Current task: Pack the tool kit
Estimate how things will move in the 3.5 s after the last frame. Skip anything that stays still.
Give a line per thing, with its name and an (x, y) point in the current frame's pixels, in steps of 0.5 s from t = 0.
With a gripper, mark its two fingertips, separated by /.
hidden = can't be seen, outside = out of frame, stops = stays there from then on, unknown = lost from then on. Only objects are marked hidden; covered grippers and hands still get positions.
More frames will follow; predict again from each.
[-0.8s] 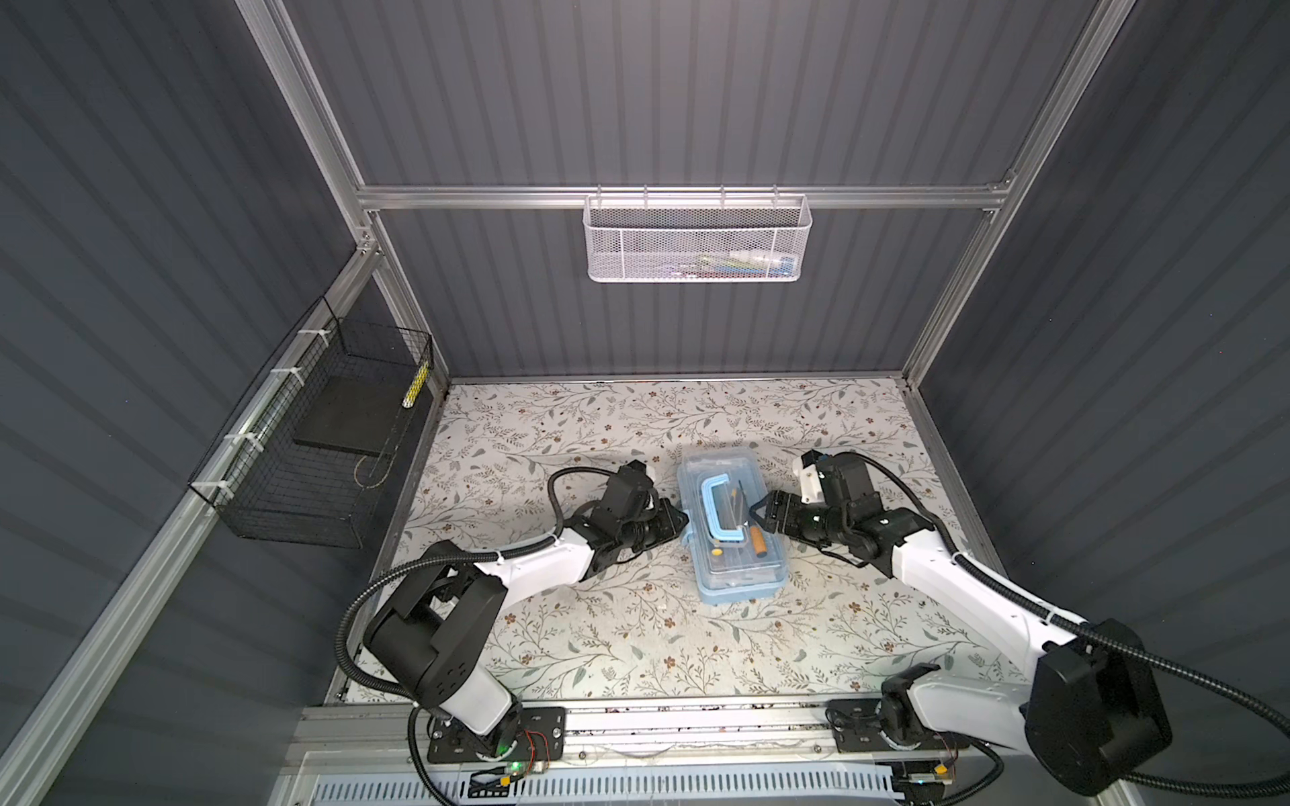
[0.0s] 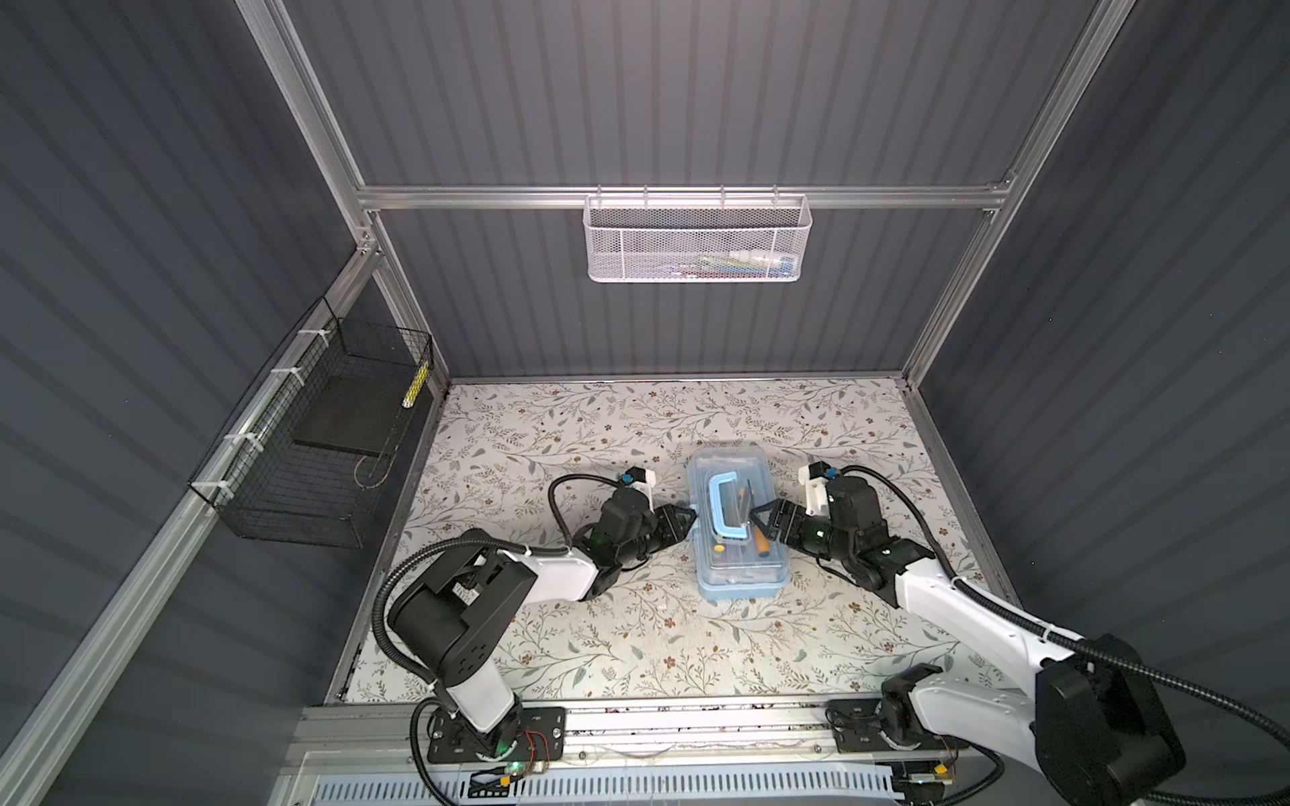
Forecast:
robot's left gripper: (688, 522)/(697, 518) (689, 524)/(695, 519) (653, 536)/(676, 519) (615, 497)/(654, 484) (584, 496)/(632, 486) (499, 495)/(553, 486) (475, 513)/(523, 500) (487, 495)/(534, 486)
robot's right gripper: (750, 511)/(774, 520) (749, 498)/(770, 505) (741, 508)/(761, 517) (737, 507)/(761, 517) (755, 486)/(791, 494) (809, 491)/(859, 498) (838, 469)/(893, 478) (851, 482)/(901, 491)

